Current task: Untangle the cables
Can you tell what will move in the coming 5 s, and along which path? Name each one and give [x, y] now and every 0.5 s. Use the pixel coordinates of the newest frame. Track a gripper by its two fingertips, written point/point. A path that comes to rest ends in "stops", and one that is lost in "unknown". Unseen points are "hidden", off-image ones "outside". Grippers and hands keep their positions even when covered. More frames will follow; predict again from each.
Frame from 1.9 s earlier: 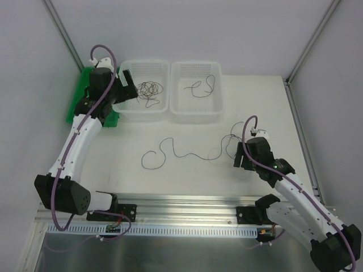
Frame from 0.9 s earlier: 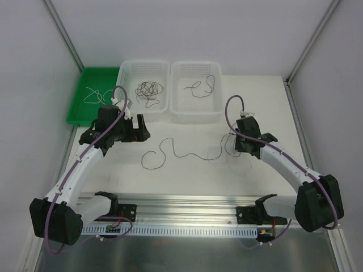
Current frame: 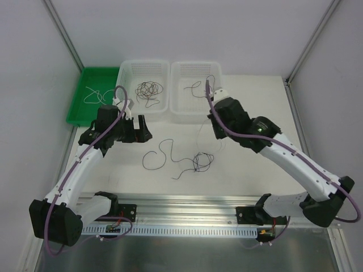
thin dark cable: [170, 158] [171, 158] [172, 158] [171, 158] [170, 158] [170, 157] [174, 155] [181, 155] [185, 156] [184, 157] [183, 158]
thin purple cable: [198, 164] [198, 166] [198, 167] [196, 166] [195, 164] [194, 163] [209, 158] [223, 156] [228, 158] [222, 164] [219, 166]
thin white cable: [208, 139] [199, 147] [193, 151] [189, 150] [185, 148] [180, 147] [143, 139] [116, 123] [105, 99] [99, 80] [96, 89]
thin white cable: [209, 154] [207, 158] [206, 161] [205, 161] [203, 160] [202, 160] [215, 158] [228, 159] [234, 162] [232, 166] [230, 168]
robot's left gripper: [134, 135]/[152, 135] [158, 139]/[172, 148] [178, 150]/[188, 161] [180, 145]/[181, 146] [178, 141]/[179, 141] [176, 141]/[176, 142] [152, 132]/[153, 132] [110, 119]/[110, 119] [94, 89]/[95, 89] [72, 55]/[72, 54] [87, 80]/[89, 78]
robot's right gripper: [216, 126]/[216, 126] [199, 146]/[199, 146] [192, 150]/[192, 150] [195, 160]/[205, 153] [196, 165]/[208, 157] [192, 159]/[202, 153] [212, 155]/[212, 155] [240, 152]/[240, 152] [239, 156]/[239, 156] [231, 163]/[231, 163] [229, 166]/[229, 166]

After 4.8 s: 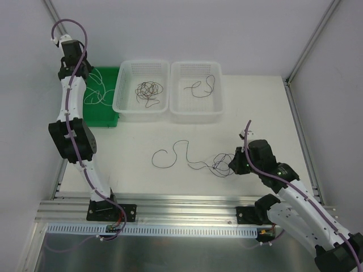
thin dark cable: [183, 158] [183, 158] [182, 157] [180, 157] [182, 158] [177, 156] [173, 155] [173, 155] [171, 156] [168, 156] [162, 155]
thin purple cable: [220, 165] [218, 167] [214, 164] [205, 163] [200, 165] [192, 162] [188, 161] [188, 161] [187, 163] [184, 165] [177, 165]
thin white cable: [95, 85] [96, 97] [94, 97] stops
thin white cable: [230, 168] [229, 169] [227, 169] [219, 170] [214, 171] [207, 169] [204, 168] [204, 168] [204, 169] [204, 170] [201, 170]
robot's left gripper: [84, 68]/[84, 68] [79, 94]/[94, 82] [106, 94]/[123, 83] [164, 145]/[179, 151] [186, 158]/[196, 164] [185, 156]/[185, 156] [184, 156]/[185, 156] [185, 157]/[185, 157] [184, 158]/[185, 158] [181, 162]/[182, 162] [170, 160]/[170, 159]
robot's right gripper: [230, 165]/[230, 165] [227, 168]/[227, 168] [225, 163]/[225, 163] [213, 159]/[213, 159] [203, 160]/[203, 160] [210, 156]/[217, 154] [202, 164]/[208, 162] [190, 163]/[195, 160] [193, 162]/[200, 160] [192, 162]/[199, 160] [211, 163]/[211, 163]

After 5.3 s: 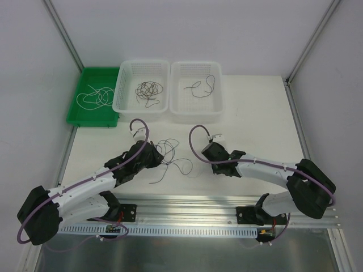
thin dark cable: [154, 154] [154, 154] [152, 153] [141, 151] [125, 148] [130, 147] stops
thin purple cable: [170, 162] [169, 162] [168, 162] [159, 158] [140, 153] [149, 157] [153, 159] stops
thin white cable: [196, 168] [194, 168] [196, 168] [217, 161] [244, 146] [236, 152] [214, 163] [208, 167] [158, 139] [75, 121] [93, 114]
robot's left gripper: [162, 156]/[163, 156] [162, 159]/[163, 159] [162, 159]/[163, 159] [146, 152]/[146, 152] [133, 151]/[134, 151] [155, 158]/[171, 158] [182, 155]/[196, 165] [198, 158]/[205, 163] [177, 135]/[178, 135] [77, 127]/[78, 127] [85, 124]/[86, 124]
robot's right gripper: [218, 167]/[218, 167] [205, 169]/[212, 166] [195, 168]/[201, 166] [241, 159]/[241, 159] [263, 139]/[263, 139] [234, 143]/[234, 143] [222, 151]/[222, 151] [216, 152]/[216, 152] [210, 155]/[221, 149] [212, 155]/[224, 146] [216, 159]/[230, 151]

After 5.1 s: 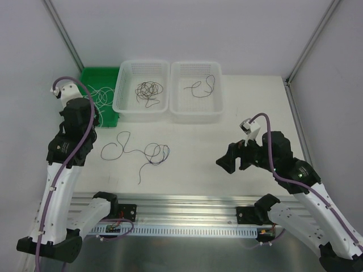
thin dark cable: [130, 147] [130, 147] [130, 147] [130, 147] [130, 147] [130, 147] [132, 148] [138, 149] [146, 150] stops
thin purple cable: [153, 159] [153, 159] [153, 159] [153, 159] [153, 159] [153, 159] [153, 163] [164, 163] [175, 160] stops
thin white cable: [98, 112] [94, 91] [92, 80] [100, 89] [100, 93] stops
robot's left gripper: [82, 115]/[83, 114] [65, 62]/[65, 62] [80, 60]/[80, 60] [81, 83]/[90, 80] [110, 108]/[129, 101] [146, 151]/[164, 151] [156, 157]/[158, 157] [178, 159]/[178, 160] [183, 151]/[184, 151] stops
robot's right gripper: [217, 161]/[231, 153] [216, 165]/[230, 157] [211, 172]/[224, 164] [208, 172]/[221, 164] [210, 173]/[223, 166] [210, 175]/[223, 168] [210, 176]/[223, 169] [199, 174]/[210, 168] [183, 170]/[192, 164] [177, 164]/[186, 158] [175, 161]/[180, 157]

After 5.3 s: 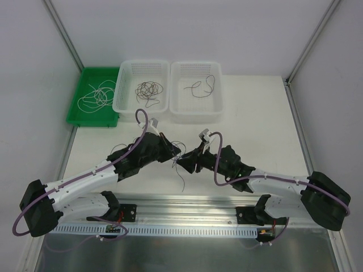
thin purple cable: [178, 160] [177, 160] [176, 160] [175, 159] [176, 159] [178, 159] [178, 159] [178, 158] [182, 160] [186, 162] [187, 162]
robot's left gripper: [180, 150]/[180, 150] [180, 151]/[180, 151] [181, 151]/[181, 151] [178, 149]/[178, 149] [181, 149]/[181, 149] [183, 148]/[183, 148] [183, 149]/[184, 149] [185, 149]/[185, 149] [179, 149]/[185, 148] [167, 149]/[183, 153] [179, 160]/[189, 169]
robot's right gripper: [177, 160]/[181, 156] [182, 159]/[188, 155] [178, 161]/[183, 158] [182, 161]/[186, 158] [181, 165]/[184, 162] [178, 166]/[182, 162] [181, 165]/[185, 159] [177, 164]/[180, 159] [183, 164]/[183, 164] [191, 160]/[191, 160] [189, 164]/[189, 164]

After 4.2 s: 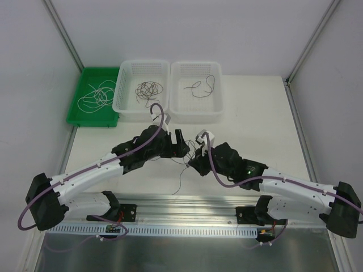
thin dark cable: [154, 152] [149, 153] stops
thin purple cable: [186, 162] [187, 162] [186, 163] [186, 165] [191, 160] [199, 157] [196, 165] [192, 171] [193, 172] stops
robot's left gripper: [172, 148]/[189, 148] [170, 158]/[183, 165] [184, 162]/[191, 169] [189, 167]/[189, 167] [184, 163]/[184, 163] [178, 166]/[178, 166] [178, 162]/[178, 162] [182, 159]/[183, 159] [184, 158]/[184, 159] [184, 159]/[184, 159] [178, 156]/[184, 158]
robot's right gripper: [189, 162]/[189, 162] [191, 162]/[191, 162] [188, 165]/[188, 165] [188, 164]/[188, 164] [194, 164]/[194, 164] [223, 144]/[223, 144] [222, 159]/[232, 155] [193, 170]/[199, 165] [185, 165]/[189, 161] [183, 163]/[185, 161] [190, 159]/[190, 159]

